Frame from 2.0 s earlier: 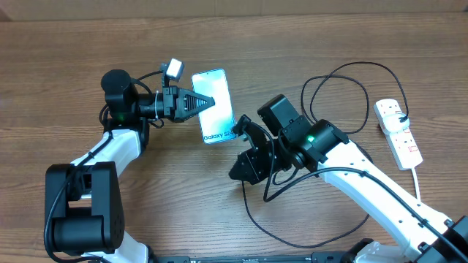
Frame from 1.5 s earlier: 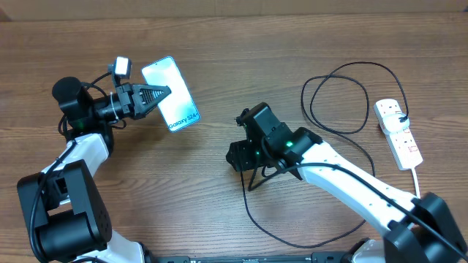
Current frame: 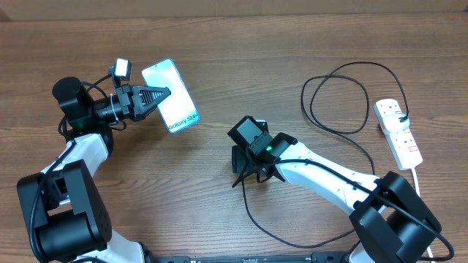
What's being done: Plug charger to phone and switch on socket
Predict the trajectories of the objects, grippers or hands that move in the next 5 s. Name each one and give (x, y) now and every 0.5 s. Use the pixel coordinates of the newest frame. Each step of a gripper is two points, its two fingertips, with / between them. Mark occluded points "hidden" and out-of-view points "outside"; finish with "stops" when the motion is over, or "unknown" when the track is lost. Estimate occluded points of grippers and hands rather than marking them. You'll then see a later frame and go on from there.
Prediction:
Galaxy smartphone: (170, 96) (170, 96) (170, 96) (170, 96) (170, 96) (170, 96) (190, 99) (198, 102) (198, 97) (197, 93) (197, 92)
black charging cable plug: (240, 159) (240, 159) (240, 159) (238, 158) (234, 156) (233, 153) (209, 164) (222, 140) (216, 138) (213, 135) (212, 134)
robot's left gripper: (168, 94)/(168, 94) (168, 94)/(168, 94) (168, 94)/(168, 94) (168, 94)/(168, 94) (168, 94)/(168, 94) (168, 94)/(168, 94) (190, 98)/(190, 98) (197, 100)/(197, 100) (196, 95)/(196, 95) (195, 90)/(195, 90) (195, 90)/(195, 90)
robot's right gripper: (237, 161)/(258, 161) (235, 162)/(258, 162) (234, 161)/(256, 161) (233, 164)/(247, 164) (235, 164)/(235, 164) (233, 164)/(233, 164) (212, 167)/(212, 167) (224, 144)/(224, 144) (219, 144)/(219, 144) (215, 138)/(215, 138) (214, 139)/(214, 139)

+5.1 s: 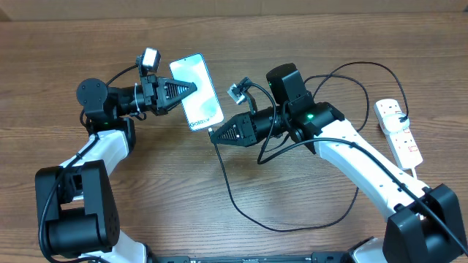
robot's left gripper: (195, 90)/(195, 90) (195, 90)/(195, 90) (195, 89)/(195, 89) (195, 89)/(195, 89) (195, 89)/(195, 89) (193, 87)/(193, 87) (193, 89)/(193, 89) (194, 91)/(194, 91) (199, 88)/(199, 88) (205, 92)/(205, 92) (205, 93)/(205, 93)
robot's right gripper: (214, 139)/(214, 139) (213, 138)/(213, 138) (213, 136)/(213, 136) (213, 135)/(213, 135) (212, 133)/(212, 133) (211, 129)/(211, 129) (211, 129)/(215, 128) (214, 141)/(228, 139) (214, 157)/(236, 148) (221, 136)/(235, 131) (222, 143)/(230, 140)

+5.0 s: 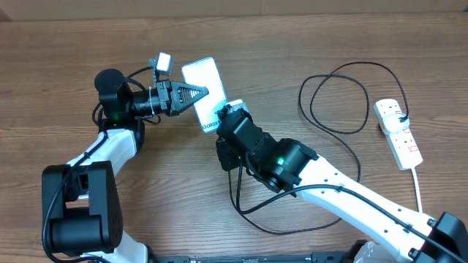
Galaxy smartphone: (205, 95) (204, 94) (204, 92) (206, 92) (220, 101) (235, 113) (226, 129) (226, 144) (227, 148) (224, 146) (224, 146)
black charging cable plug: (220, 135) (219, 134) (217, 133) (220, 133) (232, 140) (246, 149) (235, 164) (228, 179) (226, 181) (223, 179) (223, 178)
robot's left gripper: (205, 93)/(205, 93) (204, 93)/(204, 93) (206, 91)/(206, 91) (207, 92)/(207, 92) (210, 82)/(210, 82) (238, 108)/(238, 108) (223, 128)/(223, 128) (224, 141)/(224, 141) (223, 141)/(223, 141) (217, 142)/(220, 141) (215, 141)/(221, 139)
robot's right gripper: (222, 143)/(230, 140) (220, 141)/(220, 141) (220, 139)/(220, 139) (221, 141)/(224, 139) (212, 154)/(246, 142) (284, 127)/(326, 122) (293, 137)/(336, 134) (280, 131)/(323, 131) (274, 124)/(316, 130) (271, 108)/(309, 125) (277, 111)/(315, 128)

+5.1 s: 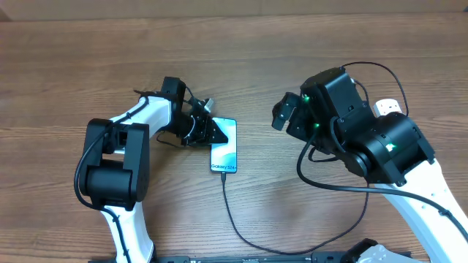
robot's left gripper: (215, 141)/(221, 139) (211, 141)/(220, 138) (209, 140)/(219, 136) (208, 139)/(218, 135) (204, 137)/(219, 131) (183, 146)/(212, 134) (143, 125)/(181, 114) (103, 136)/(149, 123) (88, 153)/(136, 139) (69, 167)/(119, 149) (69, 171)/(120, 152)
robot's right gripper: (279, 112)/(318, 129) (286, 111)/(326, 129) (292, 112)/(332, 129) (290, 103)/(330, 122) (283, 100)/(321, 120) (292, 109)/(328, 130) (344, 118)/(374, 149) (420, 129)/(431, 151) (461, 149)/(461, 149) (451, 156)/(451, 156) (439, 154)/(439, 154)

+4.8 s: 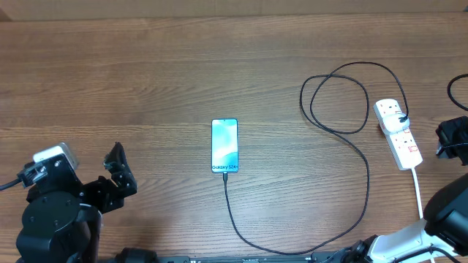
robot's right gripper: (442, 156)/(442, 157) (438, 148)/(438, 148) (432, 147)/(432, 147) (417, 127)/(417, 127) (414, 129)/(414, 129) (414, 128)/(414, 128) (410, 132)/(410, 132) (410, 131)/(410, 131) (407, 132)/(407, 132) (406, 133)/(406, 133) (413, 142)/(413, 142)

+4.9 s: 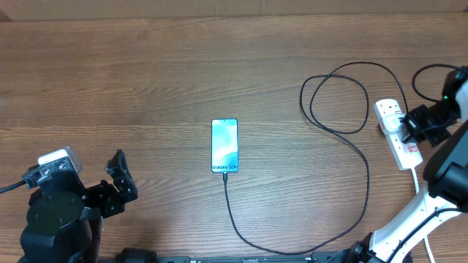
robot's left gripper: (71, 176)/(121, 158) (71, 176)/(121, 158) (71, 176)/(121, 158) (71, 176)/(121, 158) (70, 176)/(121, 158) (71, 176)/(121, 158) (71, 176)/(121, 158) (71, 176)/(121, 158) (71, 176)/(121, 158) (71, 176)/(121, 158) (84, 188)/(129, 171)
robot's right gripper: (407, 142)/(407, 142) (439, 121)/(439, 121) (427, 142)/(459, 183) (428, 146)/(460, 188) (394, 114)/(427, 137) (360, 138)/(390, 140) (360, 138)/(386, 143) (360, 141)/(385, 152) stops

